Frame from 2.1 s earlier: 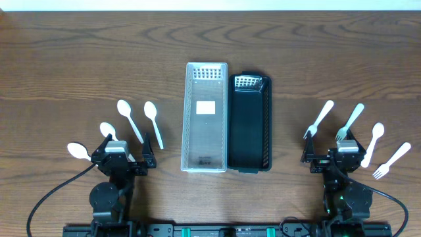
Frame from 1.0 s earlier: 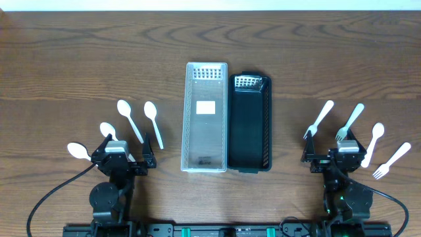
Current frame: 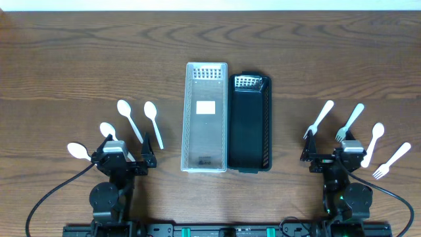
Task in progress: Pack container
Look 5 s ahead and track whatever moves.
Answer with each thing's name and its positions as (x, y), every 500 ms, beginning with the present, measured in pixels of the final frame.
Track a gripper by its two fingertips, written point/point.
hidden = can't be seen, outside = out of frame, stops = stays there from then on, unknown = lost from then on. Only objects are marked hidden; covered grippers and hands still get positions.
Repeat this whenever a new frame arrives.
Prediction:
white plastic fork: (319, 120) (319, 120) (319, 120) (319, 120) (319, 120) (319, 120) (317, 119) (315, 118) (313, 117) (295, 117) (273, 118)
robot's left gripper: (112, 135)/(147, 134) (110, 136)/(145, 134) (103, 123)/(139, 118) (109, 118)/(143, 113) stops
robot's right gripper: (311, 130)/(346, 132) (315, 130)/(352, 133) (320, 106)/(359, 111) (305, 99)/(337, 111) (293, 115)/(320, 129) (292, 122)/(318, 137) (300, 123)/(313, 130) (304, 124)/(310, 128) (304, 125)/(310, 128) (288, 88)/(295, 89) (252, 118)/(258, 117)

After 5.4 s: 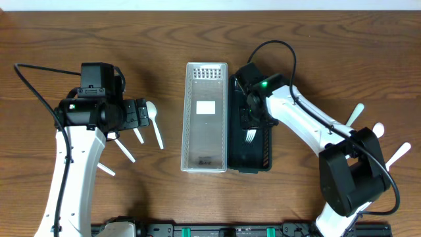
pale teal plastic fork: (350, 122) (350, 122) (350, 122) (350, 122) (348, 122) (346, 121) (337, 116) (270, 103) (249, 121) (243, 119) (243, 119)
robot's right gripper: (247, 125)/(258, 124) (308, 72)/(333, 82) (351, 106)/(374, 126) (341, 120)/(361, 135) (342, 125)/(352, 133) (347, 126)/(349, 128) (334, 118)/(335, 119) (269, 105)/(269, 105) (247, 124)/(251, 124) (259, 90)/(272, 91) (382, 82)/(410, 101)

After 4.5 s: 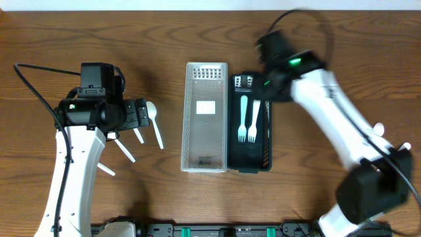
white plastic spoon: (373, 144) (373, 144) (373, 144) (373, 144) (372, 144) (370, 144) (361, 139) (326, 112) (267, 120) (252, 137) (247, 144)
robot's right gripper: (259, 90)/(272, 91) (382, 82)/(410, 101) (376, 112)/(405, 130) (362, 124)/(389, 142) (363, 122)/(388, 137) (370, 127)/(380, 133) (368, 130)/(376, 135) (336, 86)/(345, 90) (252, 96)/(261, 97) (243, 111)/(258, 113) (306, 63)/(336, 79)

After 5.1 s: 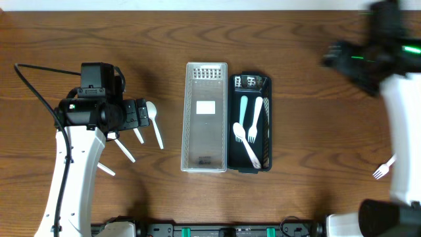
white plastic fork: (392, 161) (392, 161) (392, 161) (392, 161) (392, 161) (381, 146) (367, 125) (346, 111) (279, 138) (294, 155) (294, 155)
robot's right gripper: (335, 61)/(366, 83) (409, 120)/outside (380, 148)/(398, 178) (374, 153)/(393, 180) (375, 162)/(390, 182) (380, 168)/(386, 175) (372, 162)/(377, 168) (332, 107)/(340, 111) (264, 106)/(273, 106) (263, 107)/(272, 107) (305, 111)/(327, 113)

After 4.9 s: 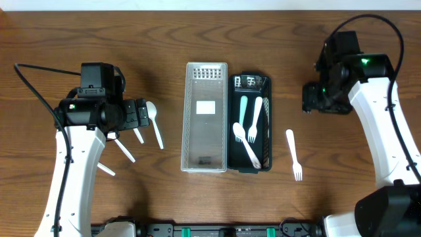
white plastic fork: (294, 155) (294, 155) (294, 155) (294, 155) (294, 155) (295, 155) (294, 141) (292, 125) (290, 110) (264, 111) (251, 114)
robot's right gripper: (304, 107)/(326, 109) (296, 143)/(318, 142) (282, 163)/(304, 160) (281, 171)/(303, 169) (281, 170)/(302, 169) (283, 170)/(299, 169) (285, 170)/(293, 170) (286, 170)/(292, 170) (285, 119)/(292, 119) (252, 113)/(259, 113) (245, 124)/(255, 125)

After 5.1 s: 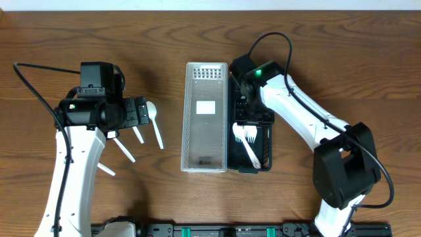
white plastic spoon: (89, 159) (89, 159) (89, 159) (89, 159) (89, 159) (89, 159) (92, 155) (111, 118) (178, 111) (195, 115) (197, 120)
robot's left gripper: (109, 117)/(143, 112) (107, 119)/(142, 114) (59, 155)/(88, 129) (71, 174)/(88, 145) (79, 173)/(96, 147) (83, 168)/(92, 154) (88, 162)/(89, 161) (102, 117)/(103, 117) (184, 97)/(185, 97) (204, 118)/(206, 118) (150, 92)/(174, 91)
robot's right gripper: (243, 124)/(256, 125) (247, 71)/(282, 69) (329, 58)/(367, 63) (332, 59)/(370, 64) stops

